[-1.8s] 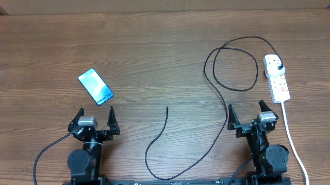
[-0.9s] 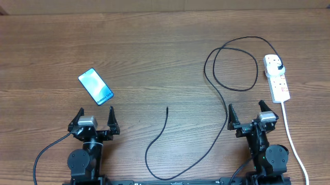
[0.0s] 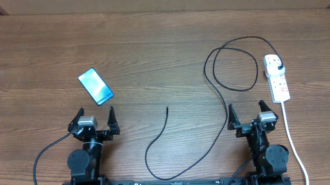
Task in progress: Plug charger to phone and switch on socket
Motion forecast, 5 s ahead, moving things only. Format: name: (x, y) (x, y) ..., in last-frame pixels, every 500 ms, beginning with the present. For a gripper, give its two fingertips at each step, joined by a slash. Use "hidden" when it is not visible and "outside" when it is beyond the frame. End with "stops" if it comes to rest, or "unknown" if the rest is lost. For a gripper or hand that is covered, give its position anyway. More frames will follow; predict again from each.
robot's left gripper: (84, 109)/(111, 108) (84, 109)/(111, 108) (84, 109)/(111, 108) (84, 109)/(111, 108) (85, 109)/(112, 108) (83, 108)/(112, 108) (84, 108)/(112, 108) (81, 98)/(110, 96) (79, 90)/(108, 86) (93, 100)/(119, 94) (88, 103)/(111, 87)

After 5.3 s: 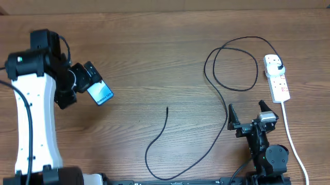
robot's left gripper: (77, 99)/(100, 81) (74, 101)/(96, 84) (76, 97)/(98, 81) (74, 89)/(95, 73) (76, 89)/(96, 74) (79, 94)/(98, 78) (84, 95)/(104, 81) (87, 91)/(106, 77) (87, 87)/(105, 72) (88, 89)/(106, 75) (86, 90)/(105, 76)

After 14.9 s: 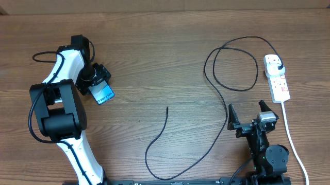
blue-screen smartphone: (97, 86) (97, 86) (97, 86) (97, 86) (97, 86) (96, 84) (98, 75) (122, 64) (133, 61) (134, 64) (134, 64)
robot's left gripper: (90, 92)/(106, 81) (91, 92)/(106, 81) (91, 92)/(105, 82) (91, 92)/(105, 82) (91, 91)/(105, 82) (90, 89)/(104, 80) (94, 79)/(107, 68) (121, 71)/(128, 56) (132, 69)/(133, 50) stops

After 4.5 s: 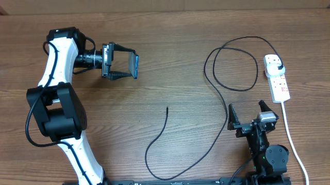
robot's left gripper: (133, 71)/(134, 51) (133, 71)/(134, 51) (133, 71)/(134, 51) (133, 71)/(134, 51) (133, 71)/(134, 51) (133, 71)/(134, 51) (133, 71)/(134, 51) (133, 71)/(134, 51) (133, 71)/(134, 51) (132, 72)/(134, 52) (129, 77)/(133, 58)

